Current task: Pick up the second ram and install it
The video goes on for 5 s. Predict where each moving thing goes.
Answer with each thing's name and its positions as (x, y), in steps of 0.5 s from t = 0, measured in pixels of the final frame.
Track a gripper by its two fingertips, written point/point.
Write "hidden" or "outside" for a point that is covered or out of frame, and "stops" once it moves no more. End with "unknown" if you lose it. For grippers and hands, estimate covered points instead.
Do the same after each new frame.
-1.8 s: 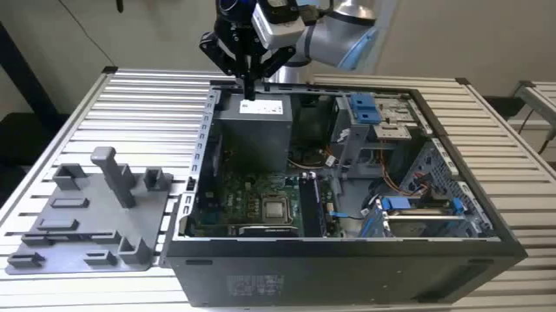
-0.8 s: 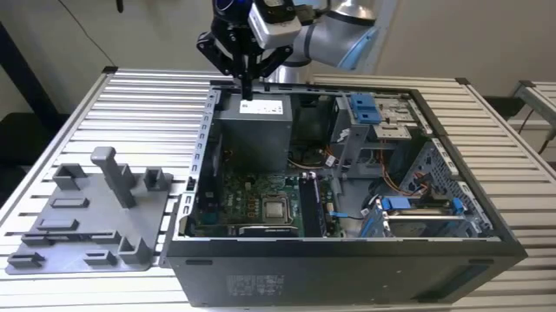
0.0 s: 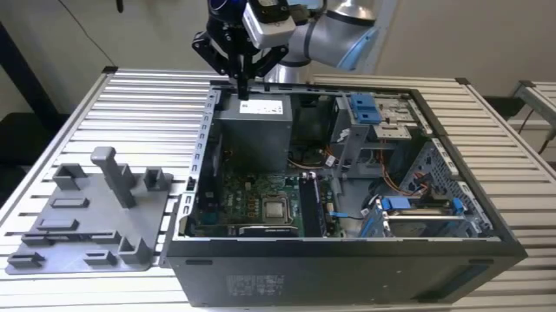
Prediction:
gripper: (243, 97)/(242, 97) (239, 96)/(239, 96) (236, 96)/(236, 96) (232, 96)/(232, 96) (226, 96)/(226, 96) (220, 96)/(220, 96) (214, 97)/(214, 97) (208, 97)/(208, 97) (202, 97)/(202, 97) (195, 97)/(195, 97) (189, 97)/(189, 97)

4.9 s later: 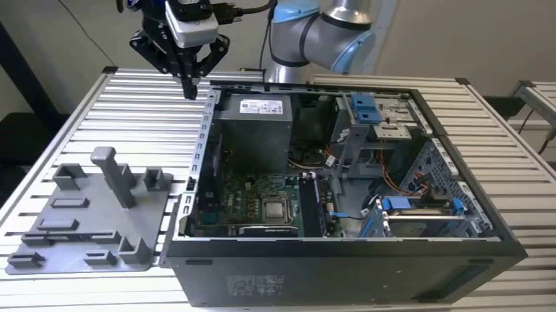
gripper: (191, 97)/(190, 97) (185, 97)/(184, 97) (180, 97)/(179, 97) (175, 97)/(174, 97) (168, 96)/(168, 96) (162, 96)/(161, 96) (155, 96)/(155, 96) (149, 96)/(149, 96) (143, 95)/(143, 95) (136, 94)/(136, 94) (128, 94)/(127, 94)

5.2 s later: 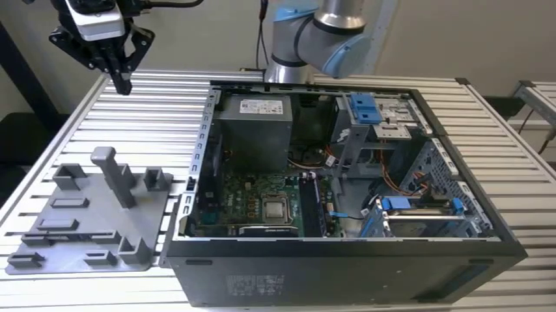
gripper: (124, 94)/(124, 94) (115, 94)/(115, 94) (107, 94)/(106, 94) (98, 94)/(97, 94) (89, 93)/(89, 93) (81, 93)/(81, 93) (74, 93)/(74, 93) (69, 93)/(68, 93) (66, 93)/(66, 93) (66, 93)/(65, 93) (63, 96)/(62, 96)

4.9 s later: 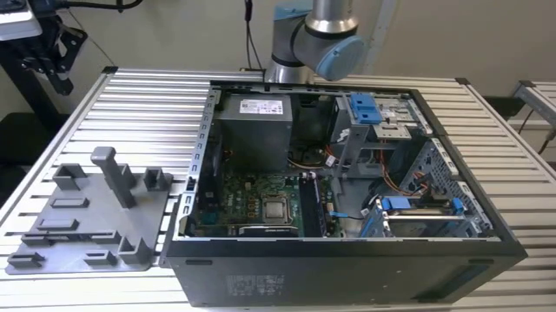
gripper: (64, 95)/(63, 95) (60, 99)/(59, 99) (55, 105)/(55, 105) (51, 111)/(50, 111) (46, 117)/(46, 117) (43, 122)/(42, 122) (39, 126)/(38, 126) (35, 131)/(34, 131) (30, 137)/(29, 137) (23, 146)/(22, 146) (17, 154)/(16, 154)

